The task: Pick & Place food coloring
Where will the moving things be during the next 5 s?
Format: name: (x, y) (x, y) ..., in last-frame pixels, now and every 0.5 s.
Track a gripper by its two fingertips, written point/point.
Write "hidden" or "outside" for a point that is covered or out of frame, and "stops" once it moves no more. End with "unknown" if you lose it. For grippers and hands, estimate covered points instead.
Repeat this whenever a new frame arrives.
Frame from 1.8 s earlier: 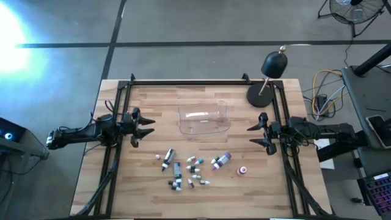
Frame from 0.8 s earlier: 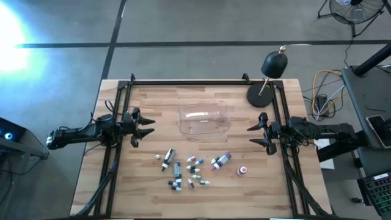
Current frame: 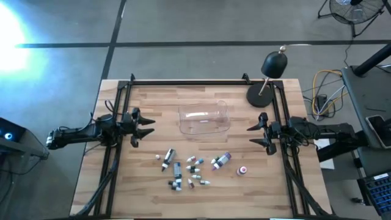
robot's right gripper: (249, 140)/(247, 131) (249, 140)/(247, 131) (249, 140)/(247, 131) (249, 140)/(247, 131) (249, 140)/(247, 131) (249, 139)/(247, 130) (247, 123)/(246, 124) (245, 123)/(243, 125) (246, 139)/(250, 138) (242, 156)/(247, 151) (241, 168)/(246, 161)

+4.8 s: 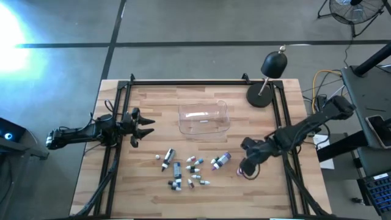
pink food coloring bottle: (242, 171) (242, 171) (242, 171) (242, 171) (242, 171) (242, 171) (242, 171) (242, 171) (240, 166) (236, 150) (227, 124)
robot's right gripper: (241, 167)/(246, 161) (245, 165)/(250, 157) (248, 175)/(252, 166) (247, 179)/(251, 170) (244, 178)/(247, 168) (242, 176)/(244, 166) (241, 173)/(243, 166) (242, 173)/(244, 168) (243, 169)/(245, 164) (238, 153)/(240, 148) (225, 117)/(228, 113)

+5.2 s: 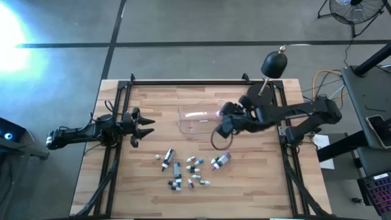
pink food coloring bottle: (221, 115) hidden hidden hidden (224, 130) stops
purple food coloring bottle: (222, 161) (222, 161) (222, 161) (222, 161) (222, 161) hidden hidden hidden hidden (210, 156) (217, 155)
robot's right gripper: (222, 114)/(225, 110) (220, 123)/(223, 120) (222, 130)/(225, 125) (219, 127)/(223, 119) (225, 166)/(220, 156) (217, 173)/(212, 164) (217, 171)/(213, 161) (219, 170)/(215, 163) (216, 169)/(215, 165) (203, 154)/(207, 151) (213, 150)/(217, 147)

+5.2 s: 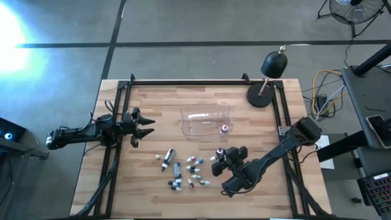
small green bottle with white cap: (215, 158) (211, 158) (204, 159) stops
robot's right gripper: (217, 152)/(221, 149) (219, 153)/(224, 151) (221, 157)/(227, 154) (230, 152)/(239, 152) (222, 147)/(231, 146) (220, 149)/(228, 148) (218, 148)/(227, 147) (217, 138)/(226, 137) (217, 136)/(225, 135) (220, 149)/(228, 147) (220, 150)/(228, 148)

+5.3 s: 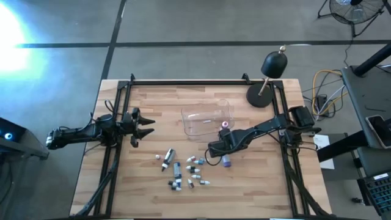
purple food coloring bottle: (225, 156) hidden (229, 152) (230, 145) (230, 145) (230, 145) (229, 146) (228, 148) (228, 149) hidden hidden
robot's right gripper: (222, 149)/(227, 148) (220, 145)/(224, 144) (225, 149)/(229, 147) (226, 141)/(231, 140) (227, 140)/(232, 139) (225, 142)/(231, 139) (223, 143)/(229, 140) (233, 143)/(241, 141) (226, 147)/(237, 145) stops

